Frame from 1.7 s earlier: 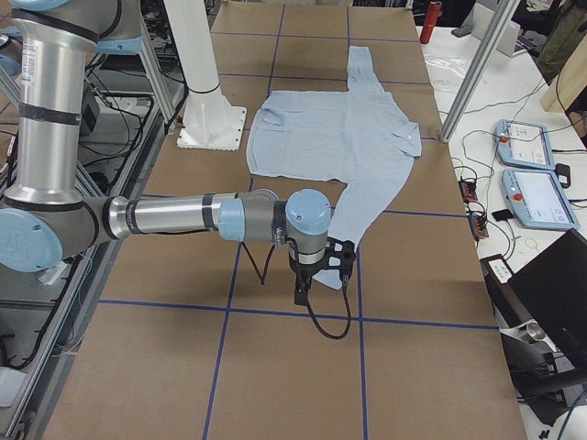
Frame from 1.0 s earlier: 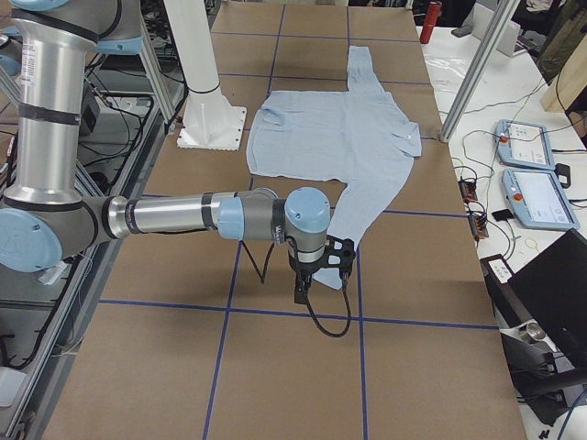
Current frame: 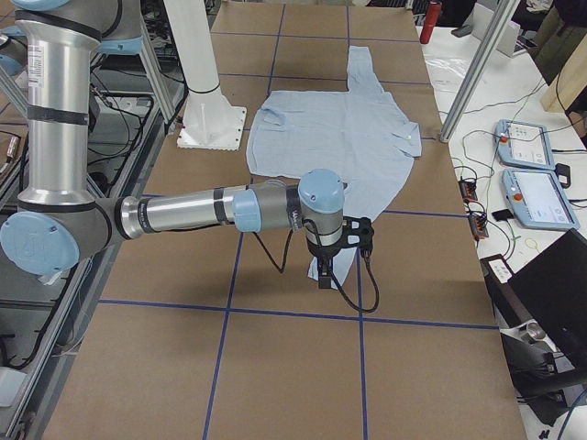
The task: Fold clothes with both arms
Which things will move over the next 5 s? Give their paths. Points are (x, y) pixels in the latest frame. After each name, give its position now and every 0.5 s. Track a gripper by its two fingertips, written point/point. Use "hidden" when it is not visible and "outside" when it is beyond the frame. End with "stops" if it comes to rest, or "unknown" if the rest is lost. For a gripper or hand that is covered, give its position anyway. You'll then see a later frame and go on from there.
robot's right gripper: (326, 252)/(326, 284) (332, 261)/(336, 291) (333, 253)/(339, 281) (326, 249)/(329, 275) (318, 254)/(321, 279) (316, 259)/(319, 282) (315, 262)/(318, 281) (315, 263)/(317, 281) (315, 266)/(316, 279) (316, 271)/(316, 271) (324, 238)/(324, 239)

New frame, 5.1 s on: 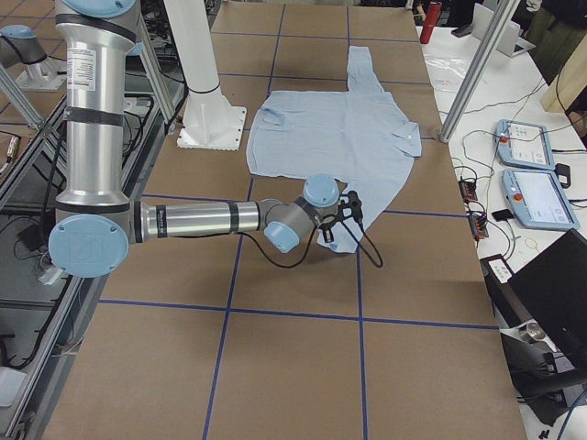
robot's left gripper: outside outside outside outside outside outside outside outside outside outside (347, 0)/(344, 7)
robot's right gripper: (327, 228)/(327, 228) (350, 158)/(350, 158) (366, 110)/(366, 110) (370, 100)/(370, 100) (363, 99)/(363, 99) (362, 101)/(362, 101) (359, 99)/(360, 102) (358, 77)/(363, 91) (357, 80)/(360, 96) (357, 97)/(360, 112) (354, 120)/(359, 135)

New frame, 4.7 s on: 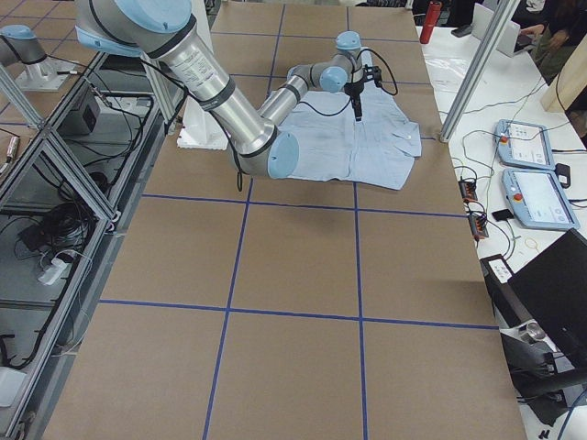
robot's left gripper: outside (347, 5)/(345, 13) (347, 14)/(346, 23) (344, 26)/(344, 34) (345, 28)/(345, 36) (343, 31)/(343, 39) (340, 38)/(340, 47) (347, 43)/(347, 52) stops
robot's right gripper: (355, 106)/(358, 121) (354, 129)/(361, 145) (352, 150)/(361, 168) (348, 156)/(357, 175) (346, 156)/(354, 177) (340, 156)/(349, 177) stops

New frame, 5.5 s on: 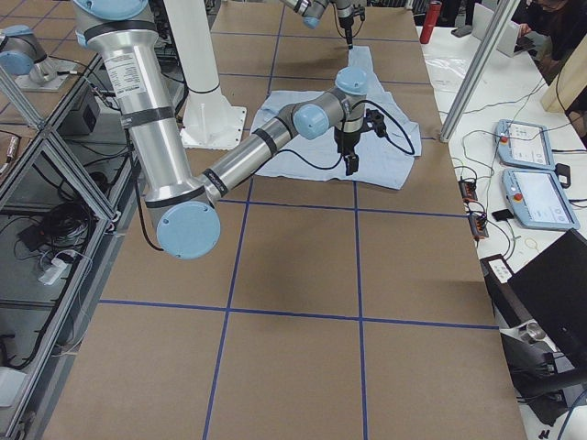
robot's left gripper: (350, 44)/(350, 49) (353, 40)/(353, 46) (353, 42)/(353, 47) (353, 42)/(353, 48) (353, 42)/(353, 48) (352, 42)/(352, 48) (351, 43)/(352, 49) (351, 45)/(351, 50) (352, 48)/(352, 48) (358, 44)/(358, 44) (371, 46)/(371, 47)
robot's right gripper: (340, 153)/(349, 174) (340, 152)/(348, 173) (339, 152)/(348, 172) (339, 151)/(347, 172) (339, 151)/(347, 172) (339, 152)/(347, 173) (339, 152)/(348, 173) (339, 152)/(348, 173) (340, 152)/(348, 173) (338, 157)/(346, 178) (328, 177)/(334, 199)

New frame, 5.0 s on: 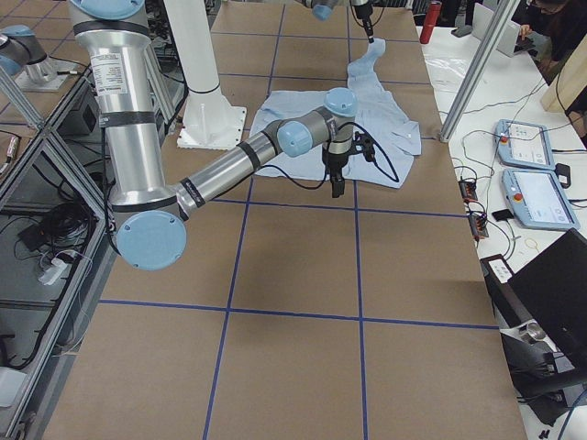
robot's left gripper: (371, 44)/(371, 44) (366, 74)/(366, 74) (353, 89)/(353, 90) (351, 115)/(351, 115) (320, 155)/(322, 157) (319, 135)/(323, 138) (321, 94)/(323, 98) (311, 74)/(311, 79) (305, 64)/(305, 70) stops
robot's right gripper: (329, 175)/(335, 197) (321, 192)/(326, 214) (321, 195)/(325, 217) (321, 196)/(325, 218) (322, 194)/(327, 216) (324, 192)/(328, 214) (323, 175)/(325, 198) (301, 157)/(299, 177) (270, 151)/(267, 168) (257, 153)/(254, 169) (262, 155)/(259, 171)

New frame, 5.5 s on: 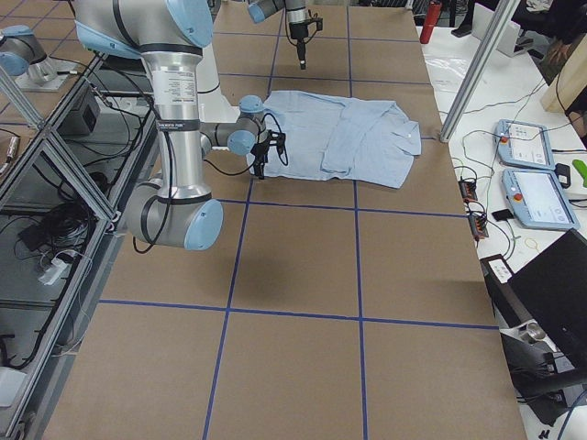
robot's left gripper: (304, 65)/(303, 71) (304, 66)/(304, 71) (304, 66)/(304, 71) (304, 66)/(304, 71) (304, 66)/(304, 71) (305, 66)/(304, 71) (305, 66)/(304, 71) (305, 66)/(304, 71) (305, 67)/(305, 73) (304, 69)/(304, 75) (281, 84)/(283, 92)
robot's right gripper: (266, 163)/(262, 179) (264, 164)/(261, 177) (263, 166)/(260, 177) (261, 169)/(258, 177) (260, 169)/(258, 177) (259, 169)/(257, 177) (259, 170)/(257, 177) (257, 173)/(257, 173) (259, 167)/(259, 167) (266, 158)/(266, 158) (268, 157)/(268, 157)

